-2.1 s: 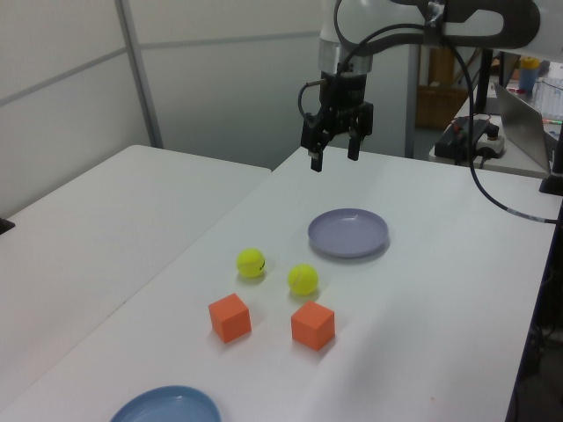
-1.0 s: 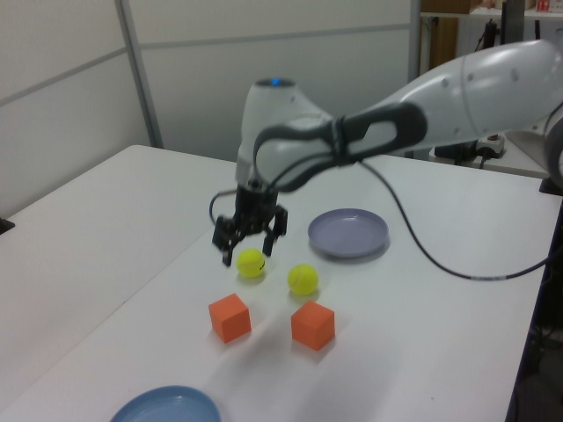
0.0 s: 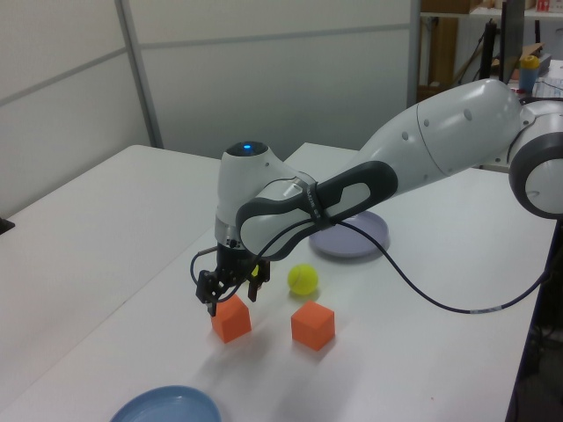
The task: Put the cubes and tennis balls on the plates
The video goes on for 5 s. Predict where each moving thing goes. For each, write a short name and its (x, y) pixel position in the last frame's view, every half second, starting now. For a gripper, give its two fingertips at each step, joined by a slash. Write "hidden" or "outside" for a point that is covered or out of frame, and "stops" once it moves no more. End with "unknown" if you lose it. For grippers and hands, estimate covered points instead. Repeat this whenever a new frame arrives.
orange cube: (230, 318) (229, 319) (227, 320) (181, 347) (162, 394) (169, 420) stops
gripper: (249, 300)/(212, 313) (246, 302)/(209, 317) (236, 311)/(206, 323) (180, 319)/(152, 330) (163, 392)/(132, 413) (171, 411)/outside (174, 374)/(128, 403) (248, 319)/(210, 347) (305, 277)/(274, 301) (327, 291)/(299, 314) (329, 290)/(302, 314)

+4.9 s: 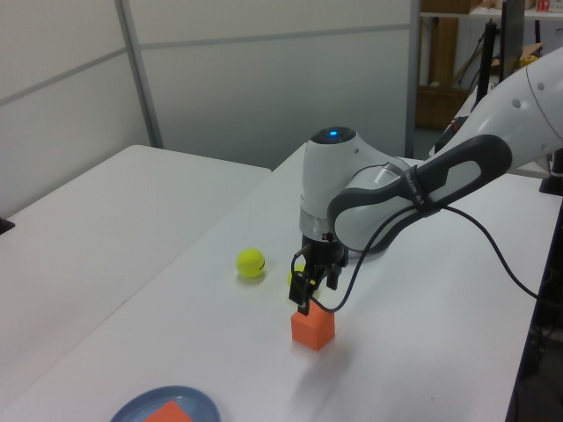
orange cube: (313, 325) (313, 325) (301, 316) (279, 301) (217, 303) (177, 355) (165, 386) (165, 397) stops
gripper: (330, 289)/(303, 313) (326, 304)/(301, 329) (327, 315)/(303, 339) (302, 307)/(284, 320) (227, 292)/(202, 301) (188, 350)/(158, 362) (177, 382)/(146, 397) (179, 393)/(149, 408) (186, 393)/(147, 415) (189, 335)/(141, 357) (283, 207)/(246, 220)

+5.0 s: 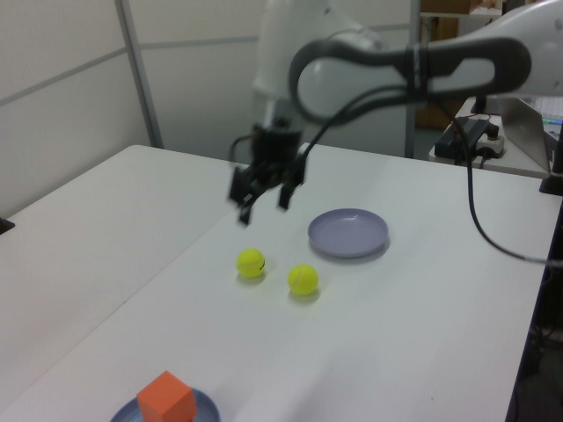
yellow tennis ball: (303, 280) (303, 280) (303, 280) (303, 280) (303, 280) (302, 281) (322, 231) (341, 222) (343, 232) (345, 239) (347, 241)
gripper: (283, 207)/(246, 220) (329, 203)/(298, 214) (331, 226)/(301, 239) (325, 246)/(295, 259) (314, 265)/(286, 281) (311, 279)/(290, 290) (333, 231)/(311, 239) (356, 225)/(334, 232) (351, 210)/(321, 217) (294, 216)/(264, 222) (274, 248)/(244, 257)

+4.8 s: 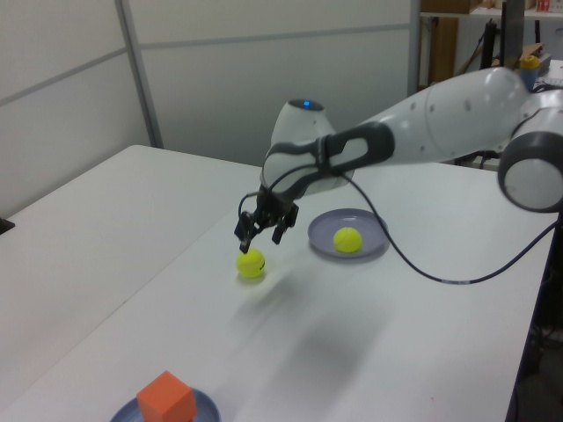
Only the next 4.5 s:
yellow tennis ball: (251, 263) (251, 263) (249, 257) (262, 235) (304, 215) (332, 221) (332, 227) stops
gripper: (274, 244)/(245, 252) (271, 246)/(242, 254) (262, 264)/(242, 272) (256, 236)/(235, 242) (325, 216)/(303, 220) (347, 224)/(322, 229) (355, 197)/(323, 204) (328, 186)/(296, 197) (326, 180)/(294, 191) (325, 181)/(294, 192)

